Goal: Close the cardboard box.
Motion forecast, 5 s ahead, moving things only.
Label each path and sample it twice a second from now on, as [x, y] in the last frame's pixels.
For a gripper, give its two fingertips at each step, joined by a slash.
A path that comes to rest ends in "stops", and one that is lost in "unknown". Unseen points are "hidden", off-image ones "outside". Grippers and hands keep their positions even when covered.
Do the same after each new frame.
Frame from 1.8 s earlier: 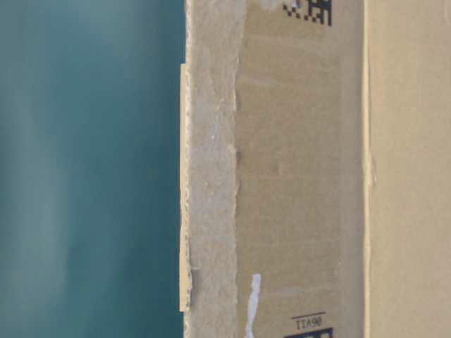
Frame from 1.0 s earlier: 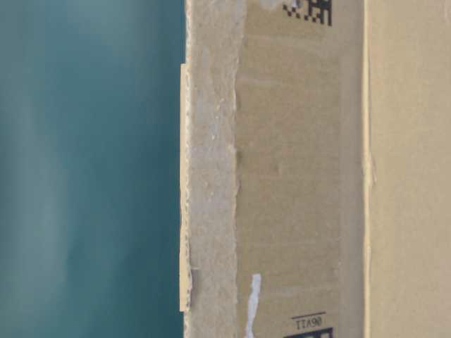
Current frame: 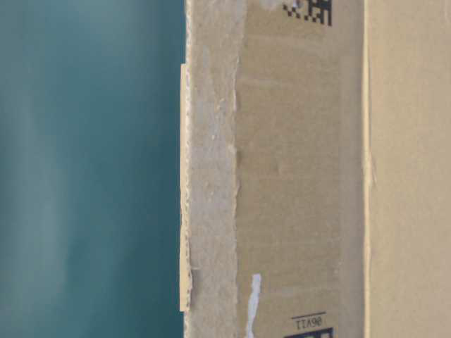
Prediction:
left gripper: outside outside outside [257, 222]/[257, 222] [265, 178]/[265, 178] [276, 135]/[276, 135] [281, 127]/[281, 126] stops
right gripper: outside [222, 32]/[222, 32] outside outside outside outside outside [210, 70]/[206, 72] outside outside outside

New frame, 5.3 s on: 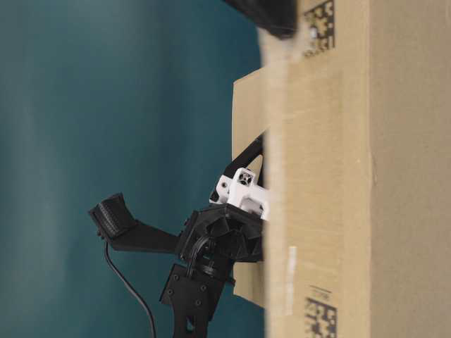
cardboard box: [345, 170] [350, 171] [340, 171] [340, 171] [337, 171] [334, 171] [330, 171] [344, 170] [367, 169] stops
left gripper: [283, 127]/[278, 125] [283, 127]/[278, 125] [197, 137]/[189, 134] [184, 173]/[178, 170] [184, 192]/[180, 189] [195, 198]/[191, 195] [202, 213]/[199, 210] [240, 237]/[236, 233] [294, 248]/[289, 242] [295, 244]/[290, 239] [300, 246]/[293, 240]
right gripper: [292, 35]/[283, 38] [326, 42]/[316, 46] [326, 44]/[316, 49] [325, 44]/[315, 49] [324, 45]/[315, 50] [324, 45]/[314, 50] [323, 46]/[313, 51] [320, 48]/[310, 52] [313, 53]/[303, 58] [300, 65]/[290, 70] [307, 61]/[298, 66]

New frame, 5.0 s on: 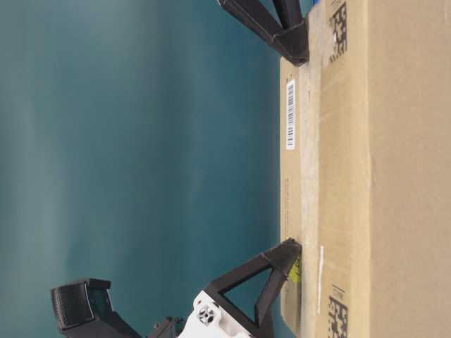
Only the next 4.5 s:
left gripper: [300, 246]/[293, 239] [302, 258]/[295, 251] [293, 291]/[282, 285] [290, 316]/[276, 310] [309, 310]/[299, 304] stops

